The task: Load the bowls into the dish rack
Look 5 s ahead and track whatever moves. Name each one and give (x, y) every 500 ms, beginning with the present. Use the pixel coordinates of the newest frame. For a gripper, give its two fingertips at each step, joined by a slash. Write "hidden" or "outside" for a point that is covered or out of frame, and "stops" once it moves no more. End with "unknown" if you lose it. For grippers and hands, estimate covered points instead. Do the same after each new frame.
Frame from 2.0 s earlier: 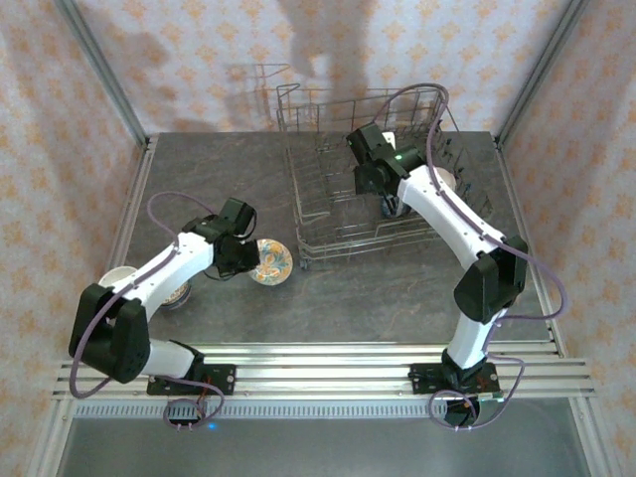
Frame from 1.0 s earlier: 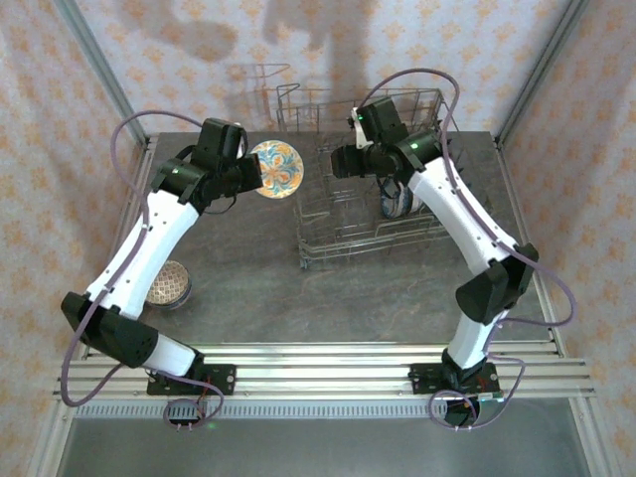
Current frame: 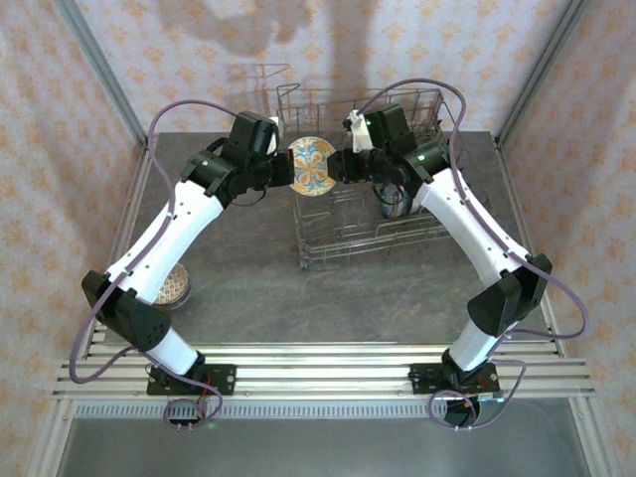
orange and blue floral bowl: (311, 166) (315, 167) (341, 170) (372, 164) hidden (402, 172) (398, 175) (392, 176) (386, 176) (385, 179) (384, 182)
robot's left gripper: (288, 167)/(289, 167) (292, 169)/(294, 169) (285, 166)/(308, 164) (257, 171)/(280, 166) (251, 195)/(270, 189) (254, 202)/(271, 196) (257, 205)/(273, 198) stops
robot's right gripper: (330, 167)/(338, 167) (338, 167)/(338, 167) (364, 172)/(364, 172) (396, 168)/(396, 168) (419, 171)/(419, 171) (409, 168)/(409, 168) (409, 174)/(409, 174) (396, 172)/(396, 172) (393, 173)/(393, 173) (393, 176)/(393, 176) (389, 180)/(393, 179)

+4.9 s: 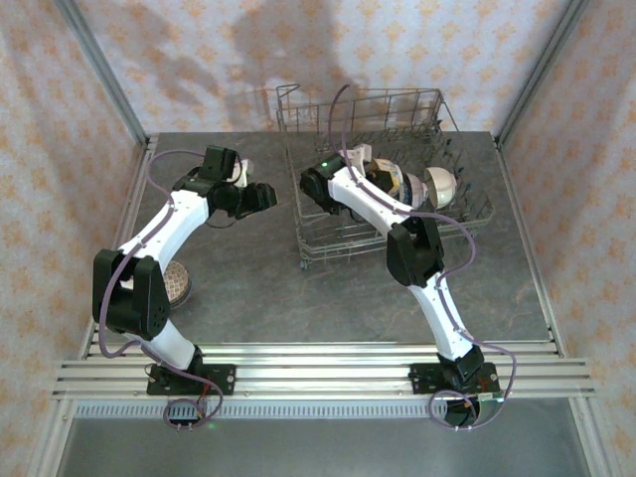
orange and blue floral bowl: (385, 181) (382, 189) (382, 195) (382, 198) (383, 199) (384, 200) hidden hidden hidden hidden hidden
robot's left gripper: (258, 208)/(274, 201) (259, 207)/(275, 200) (260, 206)/(275, 199) (259, 207)/(275, 200) (252, 203)/(269, 195) (206, 223)/(227, 212) (166, 270)/(186, 253) (171, 272)/(187, 258) (175, 271)/(185, 262) (179, 270)/(184, 266) (182, 268)/(183, 267)
robot's right gripper: (390, 179)/(393, 178) (383, 188)/(391, 186) (377, 198)/(390, 192) (371, 204)/(391, 195) (359, 200)/(386, 192) (374, 190)/(405, 185) (370, 201)/(401, 197) (362, 201)/(392, 196) (359, 201)/(389, 196) stops

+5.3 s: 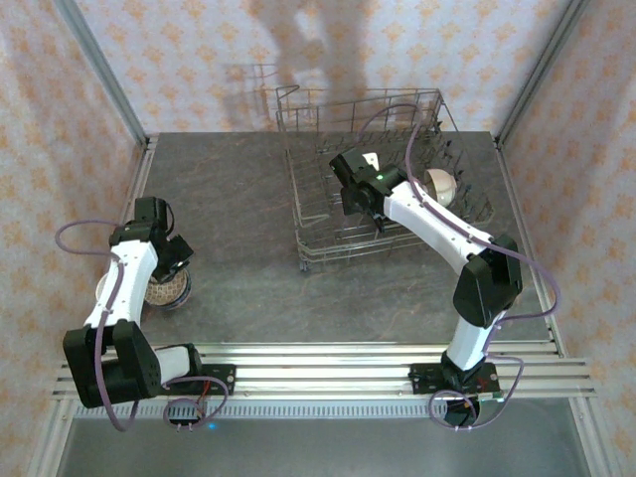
brown lattice-patterned bowl: (164, 283) (166, 278) (174, 258) (211, 211) (247, 171) (268, 154) (283, 153) (293, 153) (310, 151) (336, 147) (357, 143)
robot's left gripper: (180, 266)/(181, 266) (177, 265)/(177, 264) (184, 238)/(185, 238) (223, 189)/(223, 189) (260, 152)/(260, 152) (282, 134)/(283, 134) (292, 134)/(292, 134) (297, 136)/(298, 135) (295, 141)/(304, 131) (287, 131)/(306, 114) (259, 138)/(281, 127)
robot's right gripper: (357, 201)/(386, 196) (356, 202)/(385, 196) (351, 200)/(380, 194) (331, 185)/(360, 180) (294, 185)/(320, 176) (284, 170)/(308, 164) (300, 158)/(317, 157) (309, 155)/(311, 155) (321, 162)/(321, 162) (348, 161)/(348, 161) (380, 150)/(380, 150)

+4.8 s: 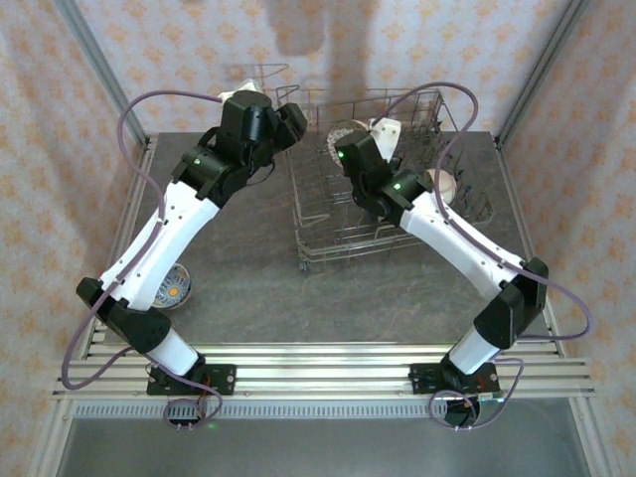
brown lattice-patterned bowl: (351, 145) hidden hidden (368, 178) (364, 180) (360, 182) (360, 183) (363, 181) (384, 180) (396, 190) (392, 189)
grey wire dish rack: (379, 182) (379, 182) (379, 182) (379, 182) (379, 182) (379, 182) (379, 182) (380, 182) (395, 185) stops
robot's left gripper: (273, 128)/(294, 114) (254, 160)/(274, 152) (264, 183)/(281, 179) (267, 187)/(282, 184) (267, 189)/(282, 185) (269, 192)/(280, 190) (268, 216)/(278, 215) (285, 232)/(294, 233) (306, 245)/(315, 245) (295, 237)/(305, 237) (280, 226)/(290, 224)
robot's right gripper: (375, 152)/(375, 152) (385, 157)/(385, 157) (388, 163)/(388, 163) (381, 172)/(381, 172) (373, 177)/(373, 177) (369, 181)/(369, 181) (372, 181)/(372, 181) (375, 179)/(375, 179) (395, 179)/(395, 179) (406, 189)/(406, 189) (402, 190)/(402, 190)

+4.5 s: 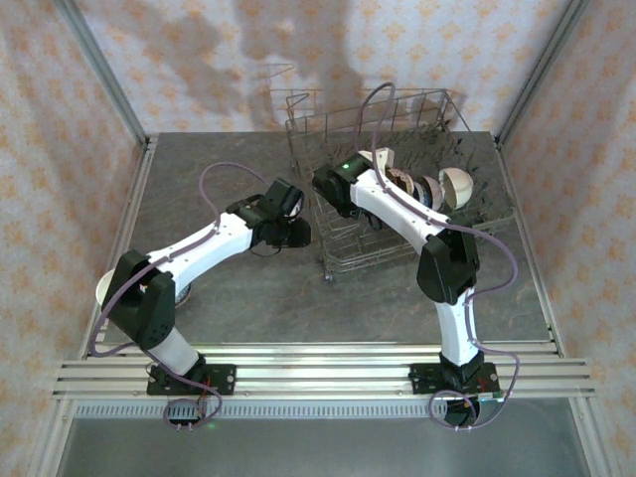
brown lattice-patterned bowl: (396, 190) (392, 189) (386, 192) (375, 191) (375, 188) (377, 186) (380, 185) (381, 185) (377, 190) (384, 174) (389, 160)
robot's left gripper: (296, 238)/(305, 237) (280, 226)/(290, 224) (274, 222)/(284, 221) (271, 221)/(281, 220) (277, 218)/(287, 217) (285, 222)/(295, 221) (288, 224)/(297, 223) (289, 224)/(299, 223) (294, 223)/(304, 222) (293, 217)/(303, 217) (282, 174)/(294, 175)
robot's right gripper: (407, 189)/(407, 189) (402, 190)/(402, 190) (395, 189)/(395, 189) (383, 189)/(384, 189) (382, 186)/(382, 186) (385, 186)/(385, 186) (392, 185)/(392, 185) (391, 185)/(391, 185) (387, 191)/(387, 191) (391, 190)/(391, 190) (409, 162)/(409, 162)

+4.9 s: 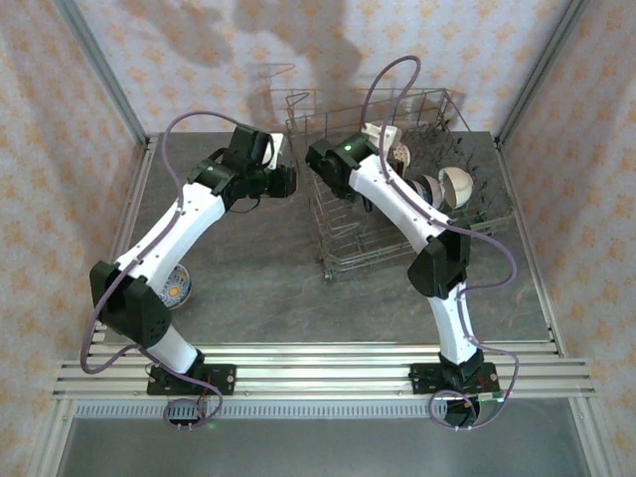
brown lattice-patterned bowl: (390, 161) (385, 158) (380, 156) (375, 158) (375, 158) (380, 152) (383, 144) (385, 141) (386, 146) (385, 148) (383, 153)
robot's left gripper: (282, 182)/(293, 182) (314, 142)/(329, 148) (355, 147)/(368, 155) (356, 149)/(364, 152) (362, 149)/(363, 149) (368, 147)/(369, 147) (373, 139)/(373, 140) (375, 131)/(376, 131) (376, 137)/(376, 137) (375, 140)/(375, 141) (374, 143)/(376, 147)
robot's right gripper: (402, 165)/(402, 165) (420, 151)/(420, 151) (405, 150)/(405, 150) (398, 152)/(398, 152) (398, 153)/(398, 153) (385, 161)/(414, 159) (376, 155)/(414, 154) (378, 154)/(410, 153) (379, 152)/(404, 150) (379, 153)/(401, 152) (381, 158)/(400, 157)

